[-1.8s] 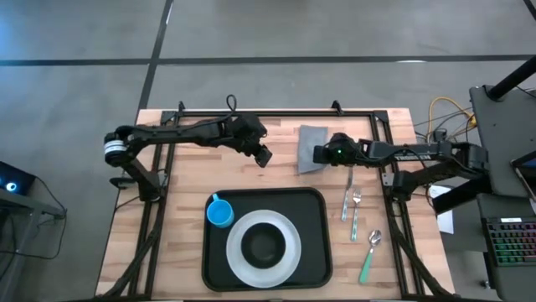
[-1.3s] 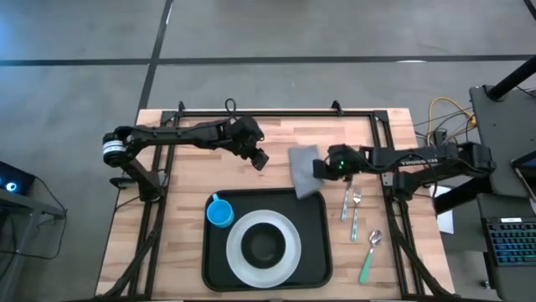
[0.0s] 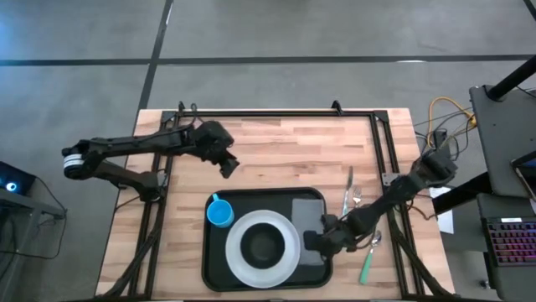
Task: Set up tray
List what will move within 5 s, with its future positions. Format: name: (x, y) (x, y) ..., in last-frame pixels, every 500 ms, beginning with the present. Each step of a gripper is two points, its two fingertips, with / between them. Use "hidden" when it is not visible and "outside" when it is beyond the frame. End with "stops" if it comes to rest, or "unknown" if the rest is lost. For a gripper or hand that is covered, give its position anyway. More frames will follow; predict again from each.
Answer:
fork with patterned handle: (355, 214) (355, 214) (355, 214) (355, 214) (355, 214) (355, 214) (354, 213) (334, 216) (309, 226) (302, 236) (301, 237)
robot's left gripper: (237, 159)/(240, 163) (226, 163)/(229, 166) stops
robot's right gripper: (318, 249)/(318, 249) (326, 252)/(329, 252) (320, 257)/(327, 256) (347, 235)/(355, 234) (354, 211)/(362, 211) (354, 213)/(361, 213) (353, 212)/(354, 212) (343, 208)/(344, 208) (304, 226)/(305, 226) (301, 236)/(302, 236) (303, 236)/(309, 236)

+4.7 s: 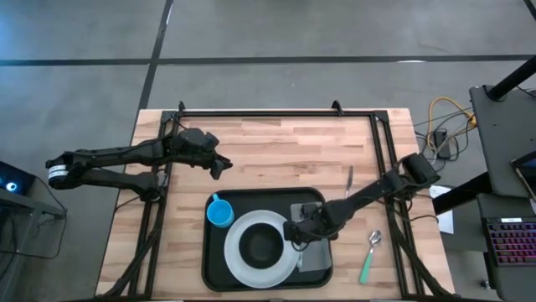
robot's right gripper: (300, 237)/(303, 237) (319, 229)/(325, 228) (326, 221)/(332, 221) (308, 229)/(315, 228) (300, 232)/(308, 232) (301, 232)/(306, 232) (302, 230)/(303, 230) (302, 230)/(302, 230) (301, 227)/(301, 227) (297, 229)/(297, 229) (333, 215)/(334, 215)

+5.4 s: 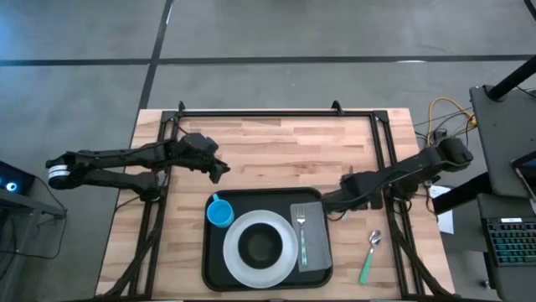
table knife: (347, 194) (345, 193) (344, 193) (334, 196) (324, 200) (314, 223) (310, 230) stops
robot's right gripper: (345, 206)/(352, 206) (345, 195)/(354, 196) (342, 193)/(347, 193) (343, 192)/(343, 192) (324, 195)/(325, 195) (309, 229)/(310, 229) (311, 229)/(312, 229) (308, 231)/(310, 231) (313, 235)/(318, 235) (351, 272)/(357, 272) (370, 262)/(377, 262)

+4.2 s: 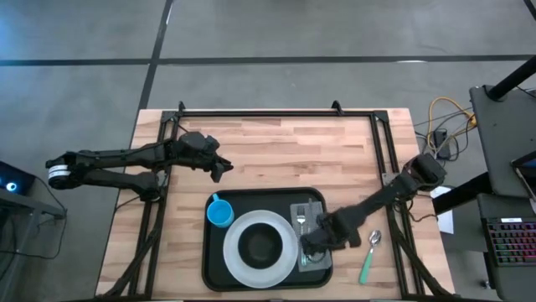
spoon with green handle: (369, 256) (368, 258) (368, 259) (366, 255) (355, 239) (325, 233) (319, 236) stops
robot's left gripper: (231, 164)/(233, 167) (231, 164)/(233, 167) (231, 164)/(233, 167) (231, 164)/(234, 167) (233, 162)/(235, 165) (233, 161)/(235, 164) (233, 161)/(235, 164) (233, 162)/(235, 164) (232, 166)/(235, 168) (230, 169)/(228, 172) (209, 168)/(206, 172)
robot's right gripper: (323, 250)/(329, 249) (367, 268)/(374, 268) (367, 263)/(374, 263) (365, 259)/(368, 258) (348, 241)/(349, 241) (317, 234)/(319, 234) (317, 239)/(319, 240) (314, 240)/(320, 240) (315, 224)/(322, 221) (284, 201)/(285, 196) (297, 179)/(296, 175)

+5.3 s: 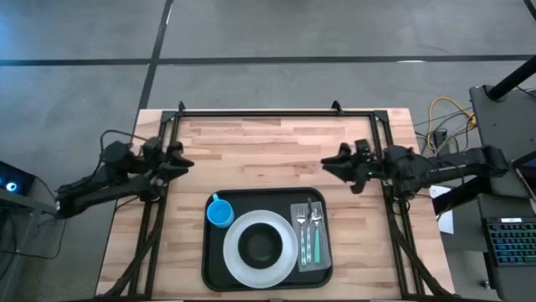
robot's left gripper: (199, 165)/(196, 169) (206, 171)/(204, 176) (211, 171)/(209, 175) (216, 178)/(214, 181) (210, 192)/(207, 196) (210, 192)/(207, 196) (210, 192)/(207, 196) (214, 195)/(212, 199) (216, 198)/(215, 202) stops
robot's right gripper: (321, 166)/(319, 162) (335, 167)/(333, 163) (335, 168)/(335, 165) (331, 174)/(332, 170) (342, 166)/(341, 163) stops

